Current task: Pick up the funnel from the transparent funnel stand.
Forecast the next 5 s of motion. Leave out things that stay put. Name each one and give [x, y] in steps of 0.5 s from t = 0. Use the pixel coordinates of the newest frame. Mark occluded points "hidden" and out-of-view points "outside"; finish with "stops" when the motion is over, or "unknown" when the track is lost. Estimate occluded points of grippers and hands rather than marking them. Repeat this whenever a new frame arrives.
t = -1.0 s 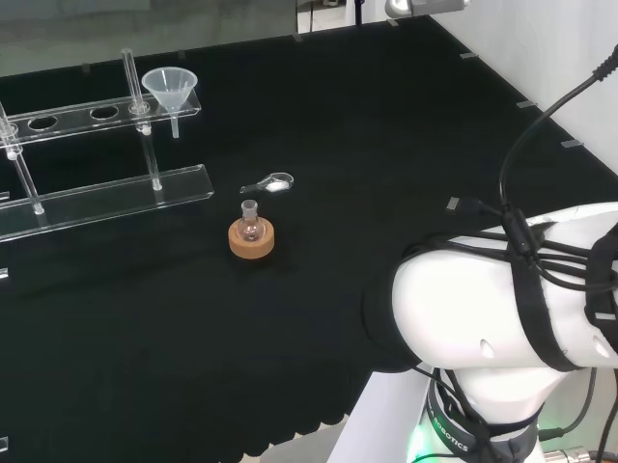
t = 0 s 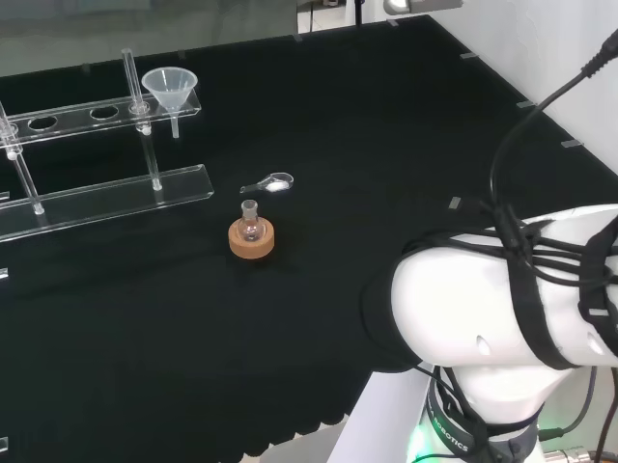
robot's hand: outside outside outside outside outside [177, 26] [166, 50] [160, 63] [158, 70] [153, 80] [154, 88]

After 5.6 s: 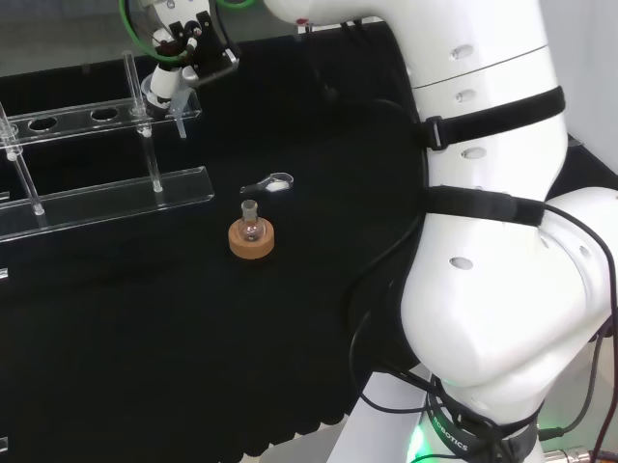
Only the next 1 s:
translucent plastic funnel: [171, 95] [163, 64] [163, 37]
robot's hand: [168, 98] [163, 66] [151, 36]

